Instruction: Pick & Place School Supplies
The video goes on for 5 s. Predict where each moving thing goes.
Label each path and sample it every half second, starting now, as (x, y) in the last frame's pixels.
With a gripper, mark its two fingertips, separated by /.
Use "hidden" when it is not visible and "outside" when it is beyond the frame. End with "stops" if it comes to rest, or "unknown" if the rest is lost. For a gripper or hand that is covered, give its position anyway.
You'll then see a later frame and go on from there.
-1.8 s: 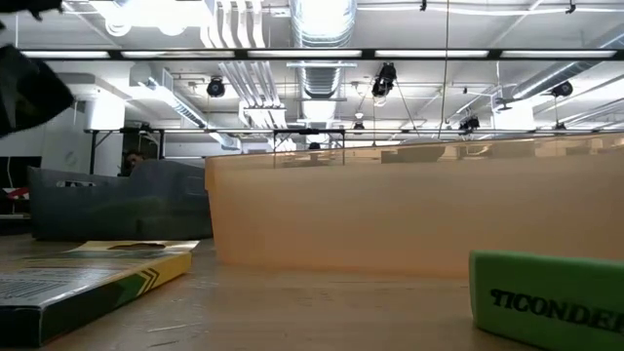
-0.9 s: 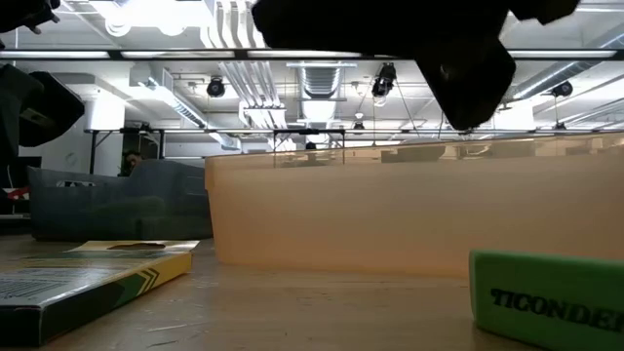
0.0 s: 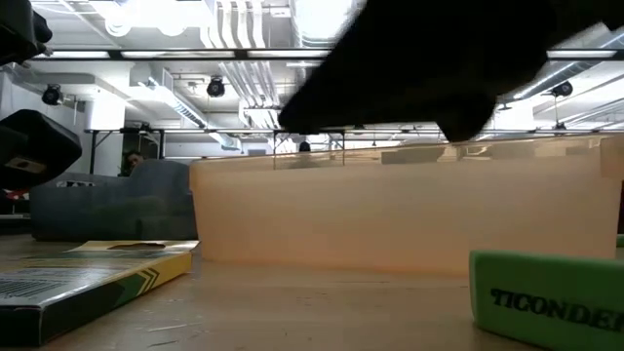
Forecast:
translucent orange plastic bin: (408, 207) (409, 209) (404, 209) (398, 210) stops
yellow and green Crayola crayon box: (86, 284) (86, 284) (86, 284) (86, 284) (86, 284) (86, 284) (86, 284) (99, 287) (123, 287) (127, 288) (117, 275)
robot's left gripper: outside outside outside outside outside (20, 240)/outside (31, 270)/outside (76, 254)/(24, 260) (116, 249)/(79, 251) (105, 242)/(55, 239) (99, 278)/(41, 274)
robot's right gripper: (284, 131)/(289, 134) (356, 184)/(359, 183) (367, 190)/(370, 189) outside (381, 100)/(383, 105) (297, 161)/(301, 164) (286, 172)/(291, 174) (298, 214)/(302, 215) (296, 269)/(300, 269) (297, 280)/(301, 281) (299, 285)/(303, 286)

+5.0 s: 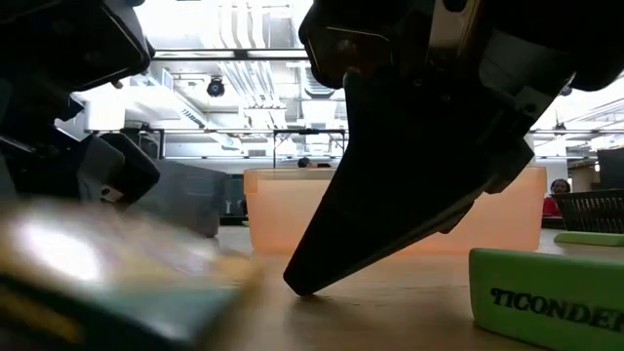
yellow and green Crayola crayon box: (117, 275) (146, 303) (121, 286) (113, 260) (106, 210) (109, 210) (112, 210) (196, 271) (175, 317) (193, 312) (268, 287)
robot's left gripper: (99, 278)/(41, 274) (118, 266)/(68, 259) (139, 260)/(96, 249) (135, 253)/(89, 238) (105, 254)/(41, 234) (170, 182)/(122, 140) (177, 169)/(128, 123) (108, 124)/(27, 21) (29, 238)/outside (131, 257)/(81, 234) (268, 241)/(260, 240)
robot's right gripper: (299, 285)/(303, 286) (304, 288)/(307, 288) (257, 239)/(261, 241) (240, 215)/(245, 218) (199, 152)/(205, 158) (186, 156)/(192, 160) (184, 152)/(190, 157) (196, 165)/(202, 169) (226, 189)/(231, 193) (249, 186)/(253, 192) (249, 187)/(253, 193)

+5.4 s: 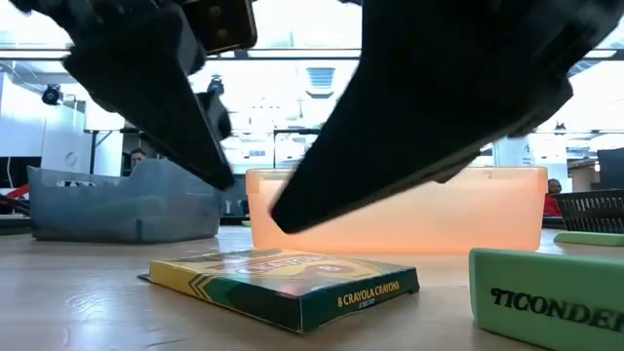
yellow and green Crayola crayon box: (281, 283) (280, 280) (279, 277) (279, 277) (279, 277) (279, 277) (279, 277) (307, 280) (392, 287) (449, 290) (458, 291)
green Ticonderoga eraser: (558, 300) (558, 300) (558, 300) (558, 300) (558, 300) (558, 300) (558, 300) (564, 301) (594, 305) hidden hidden
robot's left gripper: (232, 175)/(223, 156) (179, 175)/(198, 140) (186, 120)/(215, 71) (163, 115)/(185, 68) (162, 141)/(184, 97) (122, 177)/(142, 133) (113, 182)/(133, 138) (114, 181)/(133, 137) (115, 180)/(135, 136) (121, 178)/(141, 134) (131, 155)/(152, 108)
robot's right gripper: (285, 221)/(288, 222) (334, 247)/(337, 245) (327, 199)/(329, 197) (331, 180)/(333, 179) (356, 189)/(356, 190) (234, 172)/(239, 177) (245, 208)/(249, 210) (313, 257)/(316, 257) (388, 262)/(390, 262) (415, 214)/(418, 215) (482, 78)/(482, 82)

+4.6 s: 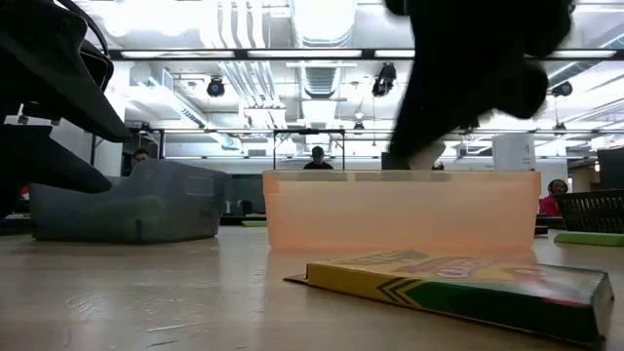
yellow and green Crayola crayon box: (458, 291) (458, 291) (458, 291) (458, 291) (405, 293) (305, 297) (266, 295) stops
green Ticonderoga eraser: hidden hidden hidden hidden hidden (604, 314) (584, 335) stops
robot's left gripper: (122, 177)/(142, 133) (141, 147)/(163, 100) (167, 178)/(194, 137) (178, 207)/(206, 160) (182, 205)/(211, 158) (171, 208)/(201, 159) (158, 211)/(192, 160) (157, 228)/(194, 179) (170, 255)/(209, 213) (234, 185)/(257, 156) (192, 104)/(194, 80)
robot's right gripper: (392, 155)/(395, 158) (511, 73)/(510, 77) (601, 234)/(597, 234) (599, 276)/(594, 276) (577, 312)/(570, 311) (418, 326)/(417, 324) (405, 257)/(406, 256) (365, 250)/(367, 250) (366, 252)/(369, 251) (391, 280)/(393, 279) (389, 282)/(391, 281)

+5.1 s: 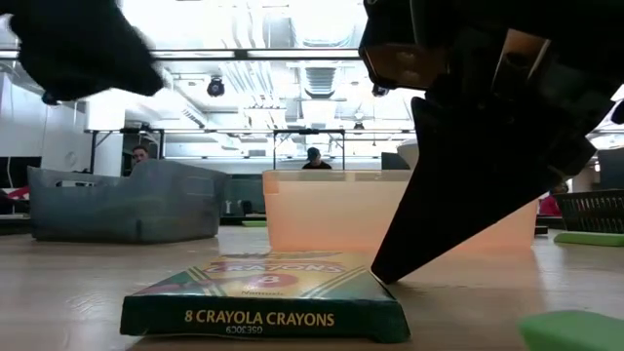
robot's left gripper: (166, 85)/(159, 63) (106, 48)/(78, 3) (160, 122)/(140, 96) (173, 229)/(176, 198) (195, 203)/(196, 164) (192, 226)/(185, 182) (170, 264)/(169, 229) (182, 274)/(186, 239) (190, 272)/(195, 234) stops
robot's right gripper: (390, 282)/(392, 281) (389, 285)/(391, 285) (386, 285)/(388, 285) (382, 283)/(384, 282) (382, 283)/(383, 282) (382, 283)/(383, 282) (374, 275)/(375, 274) (348, 258)/(350, 258) (342, 254)/(345, 254) (376, 277)/(378, 276) (359, 251)/(361, 252)

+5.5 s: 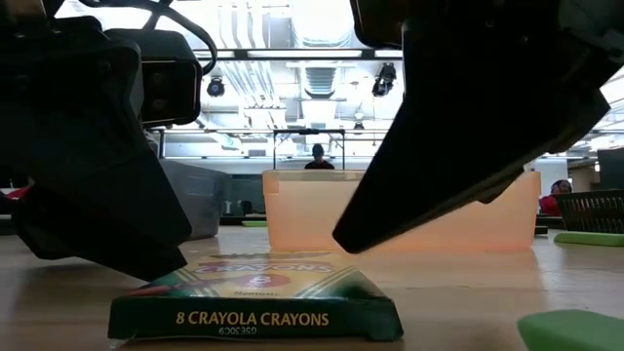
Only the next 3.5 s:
yellow and green Crayola crayon box: (257, 296) (254, 294) (281, 274) (303, 257) (307, 253) (311, 248) (300, 253) (285, 264)
robot's left gripper: (192, 274)/(197, 235) (196, 270)/(205, 229) (203, 263)/(214, 217) (237, 227)/(257, 165) (256, 228)/(282, 169) (272, 230)/(298, 177) (274, 221)/(288, 192) (276, 217)/(287, 195)
robot's right gripper: (345, 245)/(347, 246) (361, 292)/(363, 291) (395, 315)/(396, 313) (403, 321)/(403, 319) (402, 320)/(402, 317) (394, 312)/(394, 310) stops

